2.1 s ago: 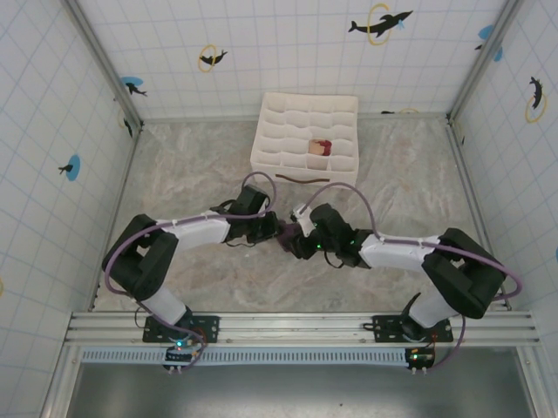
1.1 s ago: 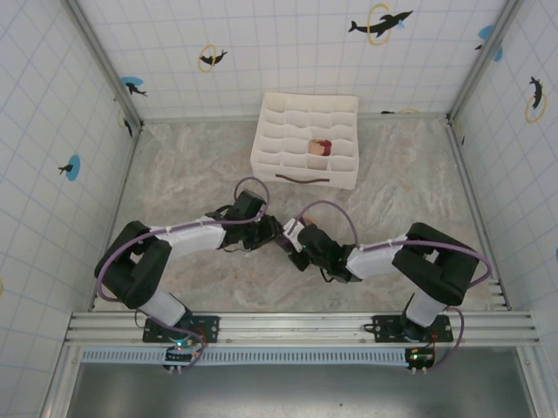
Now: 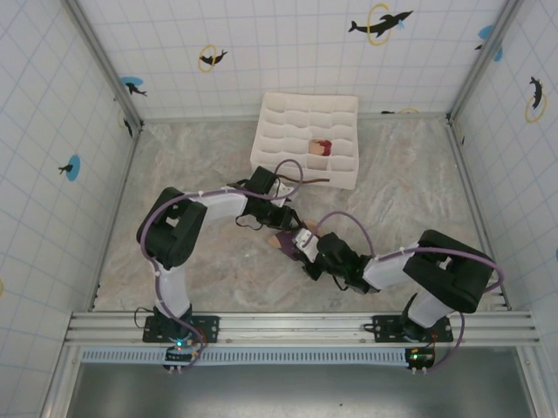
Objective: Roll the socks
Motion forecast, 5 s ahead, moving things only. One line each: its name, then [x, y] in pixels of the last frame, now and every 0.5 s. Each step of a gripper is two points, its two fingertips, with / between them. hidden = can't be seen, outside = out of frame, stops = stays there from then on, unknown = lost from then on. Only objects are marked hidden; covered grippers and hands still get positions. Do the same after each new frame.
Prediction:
purple socks with tan tips: [293, 239] [293, 238] [293, 233] [298, 227] [302, 226] [305, 226] [307, 226] [292, 229] [281, 237] [280, 237] [285, 235]
robot's left gripper: [291, 227]/[301, 228] [301, 228]/[301, 228] [291, 222]/[291, 222] [274, 210]/[286, 207] [270, 227]/[290, 219] [280, 237]/[295, 227] [296, 227]/[298, 224] [280, 225]/[283, 223] [269, 238]/[272, 236] [272, 239]/[275, 237] [266, 241]/[282, 229]
robot's right gripper: [295, 254]/[297, 251] [295, 252]/[296, 250] [296, 245]/[297, 244] [301, 236]/[302, 236] [304, 237]/[306, 237] [306, 237]/[307, 237] [306, 236]/[307, 236] [300, 238]/[312, 236] [280, 255]/[294, 239] [278, 250]/[286, 240] [291, 240]/[293, 238]

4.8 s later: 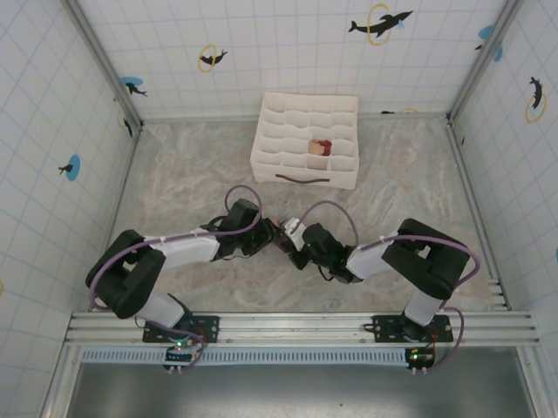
purple socks with tan tips: [281, 235] [292, 234] [303, 232] [302, 232] [295, 234] [287, 235] [289, 234] [293, 233] [299, 234] [304, 233] [309, 231]
robot's left gripper: [266, 242]/[280, 232] [271, 237]/[286, 226] [288, 235]/[301, 227] [303, 229]/[306, 227] [289, 229]/[292, 228] [280, 236]/[283, 234] [271, 238]/[285, 232] [274, 242]/[291, 232] [290, 238]/[302, 229] [300, 235]/[308, 229] [308, 232]/[312, 229]
robot's right gripper: [284, 243]/[286, 240] [296, 239]/[298, 238] [307, 238]/[308, 239] [310, 235]/[314, 236] [291, 235]/[308, 226] [281, 251]/[295, 236] [286, 241]/[291, 238] [297, 239]/[300, 237] [302, 240]/[305, 239] [306, 238]/[309, 237] [310, 238]/[316, 237]

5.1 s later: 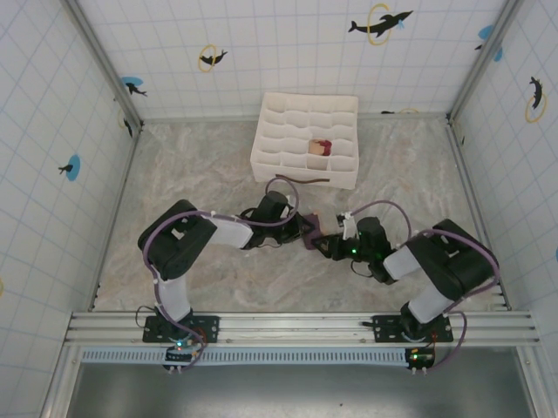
purple socks with tan tips: [310, 231] [305, 212] [299, 194] [299, 169] [298, 144] [298, 130] [297, 132] [295, 141] [295, 152] [295, 158] [294, 161]
white divided organizer box: [306, 141] [306, 141] [306, 141] [306, 141] [306, 141] [306, 141] [306, 141] [307, 144] [306, 151] [304, 160] [303, 165]
red and tan sock roll: [320, 147] [320, 147] [320, 147] [320, 147] [320, 147] [320, 147] [320, 147] [319, 151] [319, 158] [318, 166] [316, 171]
robot's left gripper: [308, 231]/[313, 229] [302, 229]/[307, 228] [296, 192]/[301, 193] [284, 131]/[289, 131] [293, 129]/[297, 130] [299, 133]/[302, 134] [296, 130]/[300, 132] [293, 144]/[296, 146] [294, 148]/[298, 150] [296, 156]/[300, 159] [293, 155]/[298, 158]
robot's right gripper: [312, 240]/[321, 239] [323, 233]/[335, 233] [326, 230]/[339, 230] [327, 220]/[340, 221] [329, 220]/[342, 222] [339, 202]/[352, 207] [350, 165]/[361, 173] [355, 169]/[356, 169] [358, 176]/[359, 176] [358, 187]/[359, 187] [358, 189]/[359, 189]

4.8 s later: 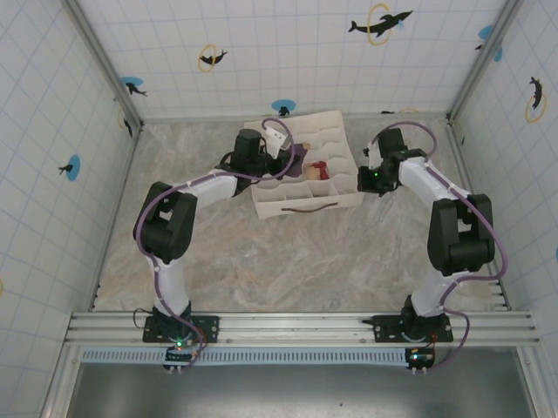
purple socks with tan tips: [295, 160] [292, 162] [296, 170] [294, 165] [297, 164] [299, 168] [297, 171] [292, 173] [287, 175] stops
robot's left gripper: [294, 156]/[298, 159] [293, 158]/[297, 161] [293, 168]/[298, 171] [290, 161]/[295, 164] [297, 163]/[301, 166] [296, 166]/[300, 170] [293, 170]/[298, 175] [287, 168]/[301, 180] [278, 147]/[301, 164] [230, 142]/[257, 149] [180, 200]/[208, 199]
robot's right gripper: [358, 188]/[359, 188] [358, 189]/[359, 189] [358, 189]/[359, 189] [358, 189]/[359, 189] [358, 189]/[359, 189] [358, 189]/[359, 189] [358, 189]/[359, 189] [358, 189]/[359, 190] [356, 193]/[357, 194] [342, 187]/[367, 196] [387, 197]/[418, 205]

